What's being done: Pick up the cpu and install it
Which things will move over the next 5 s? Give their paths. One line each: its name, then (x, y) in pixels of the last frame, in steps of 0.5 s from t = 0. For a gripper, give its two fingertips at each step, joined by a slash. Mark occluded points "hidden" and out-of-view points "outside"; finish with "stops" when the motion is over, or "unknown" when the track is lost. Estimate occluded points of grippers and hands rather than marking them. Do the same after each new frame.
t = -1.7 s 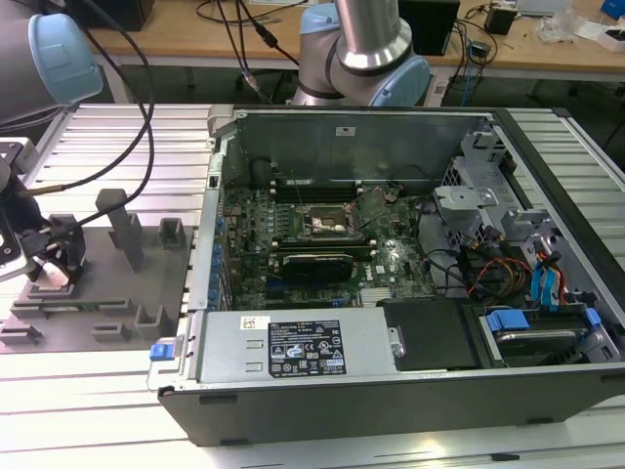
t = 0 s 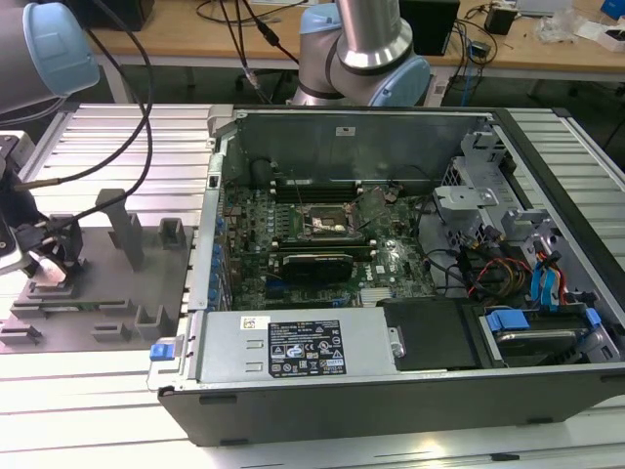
square silver CPU: (48, 273) (46, 270) (43, 265) (40, 260) (38, 257) (36, 254) (35, 252) (32, 249) (30, 247) (28, 244) (23, 237)
gripper: (73, 274)/(40, 274) (71, 271)/(37, 271) (68, 267)/(35, 267) (66, 262)/(32, 263) (64, 259)/(29, 260) (62, 256)/(28, 256) (61, 253)/(26, 253) (59, 250)/(24, 250) (58, 247)/(22, 248) (56, 245)/(21, 245) (51, 236)/(14, 236)

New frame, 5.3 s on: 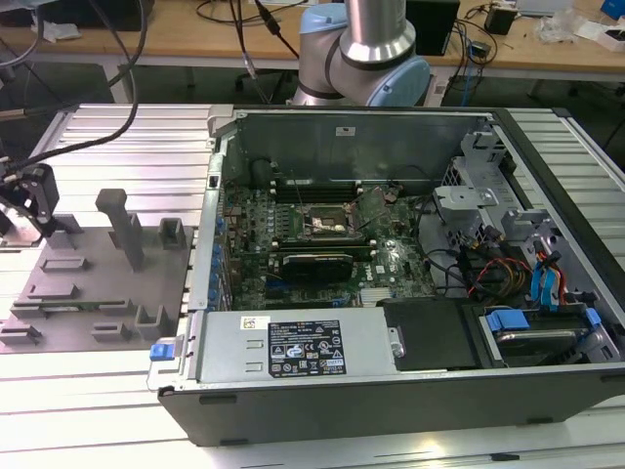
square silver CPU: (20, 233) (18, 229) (16, 225) (12, 221) (9, 216) (6, 210) (3, 205) (2, 200) (0, 195) (0, 189) (0, 185)
gripper: (49, 233)/(12, 234) (47, 230)/(10, 231) (45, 227)/(7, 227) (42, 222)/(4, 223) (38, 216)/outside (35, 210)/outside (32, 206)/outside (30, 201)/outside (28, 196)/outside (25, 191)/outside (22, 185)/outside

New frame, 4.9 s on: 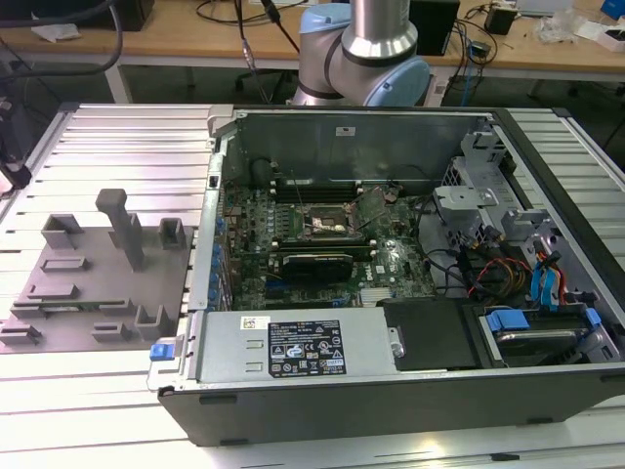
square silver CPU: (0, 185) hidden hidden hidden hidden hidden hidden hidden hidden (41, 107) (63, 107)
gripper: (23, 186)/outside (17, 176)/outside (10, 162)/outside (3, 146)/outside outside outside outside (31, 111)/outside (56, 111)/(10, 111) (75, 111)/(30, 111) (97, 111)/(52, 111)

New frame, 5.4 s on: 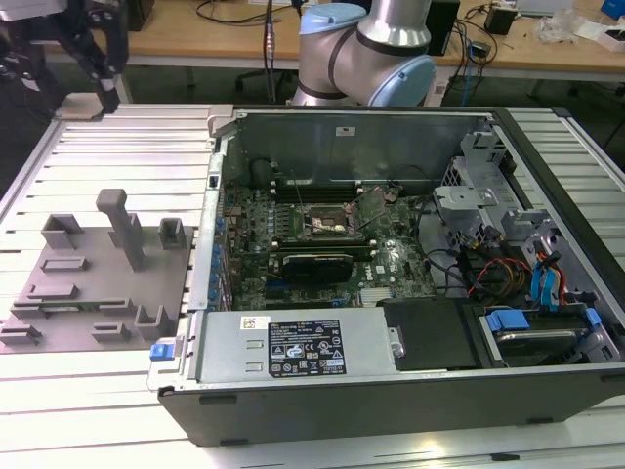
square silver CPU: (80, 107) (115, 107) (147, 107) (176, 107) (204, 107) (233, 107) (257, 108) (275, 109) (294, 110) (312, 111) (330, 112)
gripper: (117, 112)/(73, 112) (148, 112)/(104, 112) (177, 112)/(133, 112) (205, 112)/(162, 112) (229, 112)/(186, 112) (258, 113)/(216, 113) (283, 113)/(241, 113) (309, 113)/(267, 113) (328, 113)/(287, 113) (347, 113)/(305, 113) (350, 117)/(308, 117)

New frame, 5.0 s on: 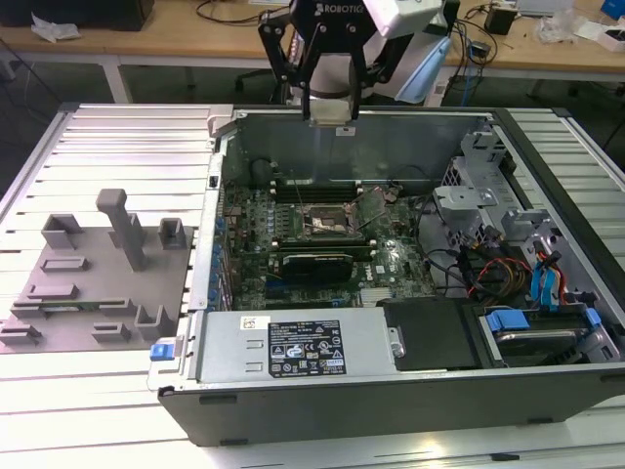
square silver CPU: (330, 112) (330, 120) (331, 127) (331, 135) (331, 143) (331, 152) (331, 160) (331, 167) (332, 170) (331, 174) (330, 178)
gripper: (350, 117)/(308, 117) (349, 127)/(309, 128) (349, 134)/(309, 134) (349, 140)/(310, 140) (348, 148)/(310, 149) (348, 159)/(311, 159) (348, 167)/(312, 167) (348, 172)/(313, 172) (349, 175)/(314, 176) (347, 179)/(313, 179) (345, 182)/(313, 182)

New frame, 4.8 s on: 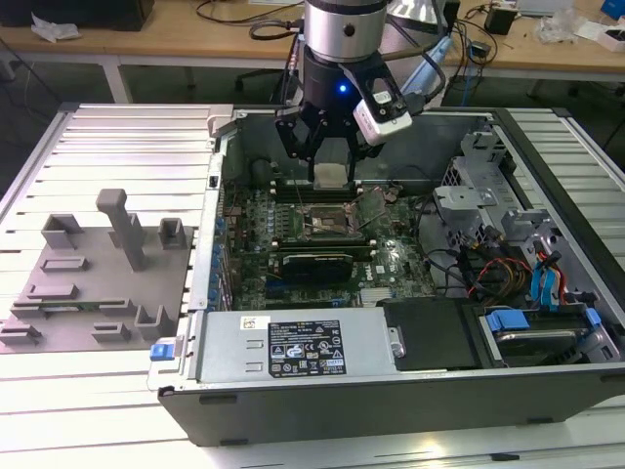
square silver CPU: (330, 176) (331, 182) (332, 189) (332, 193) stops
gripper: (346, 180)/(313, 180) (345, 184)/(313, 184) (347, 192)/(315, 192) (347, 198)/(316, 198) (347, 199)/(316, 199) (347, 199)/(316, 199) (347, 199)/(316, 199) (347, 200)/(316, 199) (348, 202)/(317, 198) stops

